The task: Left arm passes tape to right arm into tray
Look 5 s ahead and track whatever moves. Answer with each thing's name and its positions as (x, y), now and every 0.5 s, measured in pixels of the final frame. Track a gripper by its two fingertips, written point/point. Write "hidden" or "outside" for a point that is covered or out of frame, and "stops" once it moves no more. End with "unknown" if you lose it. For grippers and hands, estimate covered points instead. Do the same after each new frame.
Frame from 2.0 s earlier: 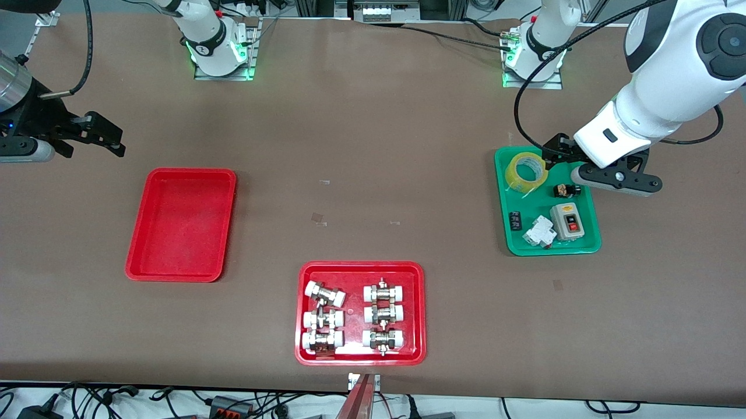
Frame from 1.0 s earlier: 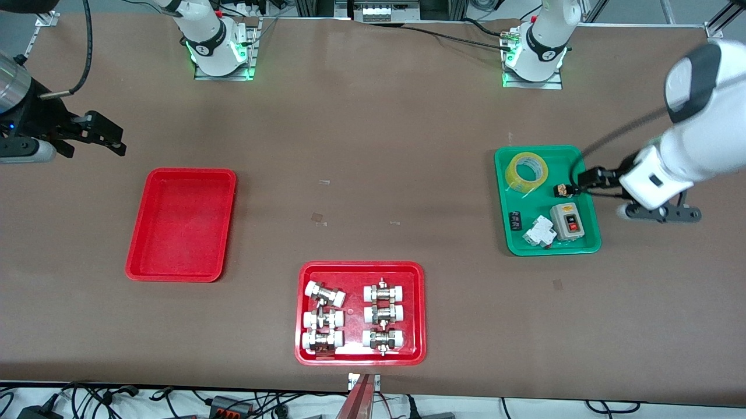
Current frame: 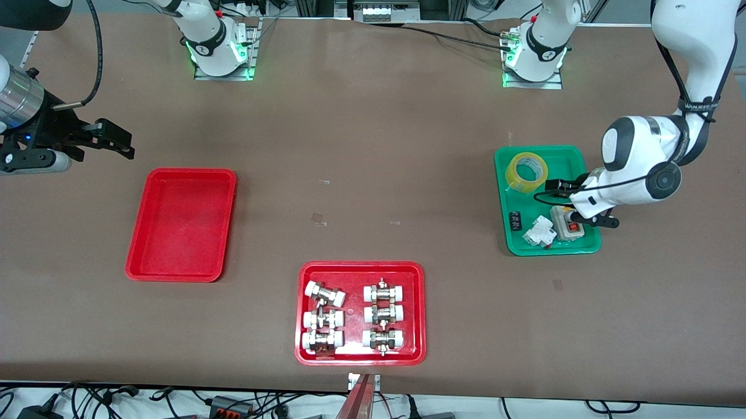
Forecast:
yellow tape roll: (526, 172) (526, 172) (526, 172) (526, 172) (527, 171) (525, 169) (487, 174) (415, 189) (335, 194) (288, 179) (278, 176)
robot's left gripper: (547, 188)/(576, 193) (535, 172)/(564, 172) (533, 170)/(562, 168) (529, 170)/(556, 167) (537, 169)/(544, 168) (542, 165)/(548, 164) (521, 166)/(529, 167) (428, 187)/(436, 187) (348, 190)/(356, 191) (303, 179)/(311, 181) (292, 178)/(300, 180)
robot's right gripper: (84, 157)/(130, 155) (83, 157)/(129, 155) (83, 157)/(129, 156) (92, 163)/(137, 162) (94, 164)/(138, 162) (94, 164)/(138, 163) (96, 167)/(140, 166) (107, 175)/(150, 172) (113, 171)/(155, 168) (150, 161)/(184, 153) (194, 166)/(216, 148)

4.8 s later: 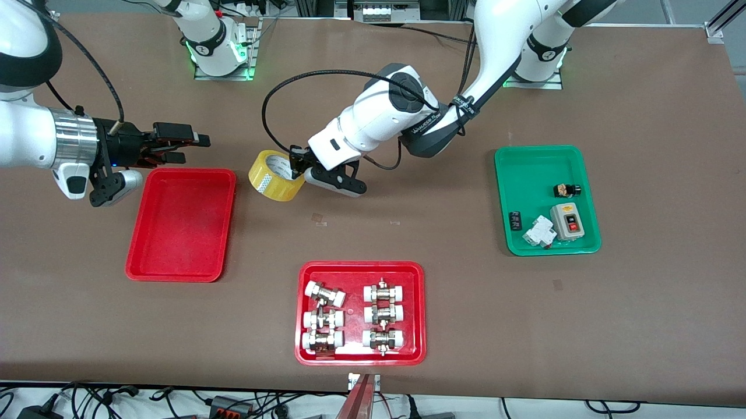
yellow tape roll: (276, 176) (283, 178) (283, 186) (282, 188) (282, 190) (282, 191) (259, 203) (208, 208) (194, 208) (192, 211) (190, 215)
robot's left gripper: (291, 176)/(298, 178) (300, 178)/(308, 181) (299, 186)/(307, 188) (298, 188)/(306, 191) (298, 190)/(306, 192) (298, 192)/(308, 195) (311, 216)/(347, 224) (403, 205)/(440, 205) (515, 167)/(553, 157) (585, 132)/(629, 114) (577, 129)/(622, 117)
robot's right gripper: (185, 158)/(208, 142) (230, 185)/(251, 167) (255, 193)/(276, 176) (258, 198)/(280, 182) (266, 197)/(279, 186) (266, 198)/(279, 187) (251, 202)/(264, 193) (184, 207)/(190, 198) (178, 207)/(181, 197) (169, 215)/(177, 199) (145, 232)/(162, 207)

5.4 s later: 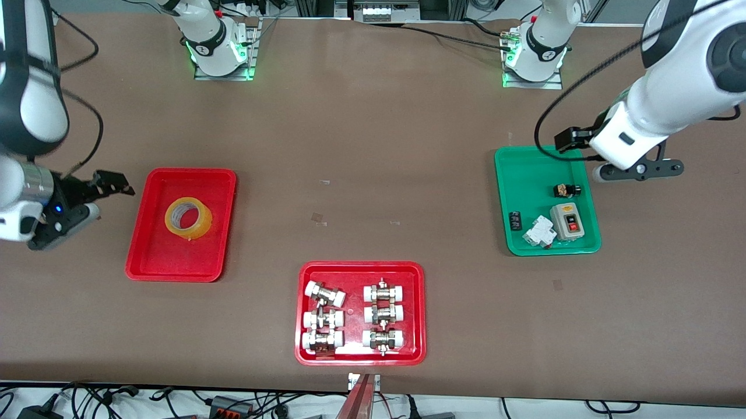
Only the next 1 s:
robot's left gripper: (561, 149)/(606, 146) (637, 154)/(680, 152) (621, 143)/(666, 140)
robot's right gripper: (100, 214)/(131, 192) (87, 161)/(130, 152) (70, 123)/(117, 124)

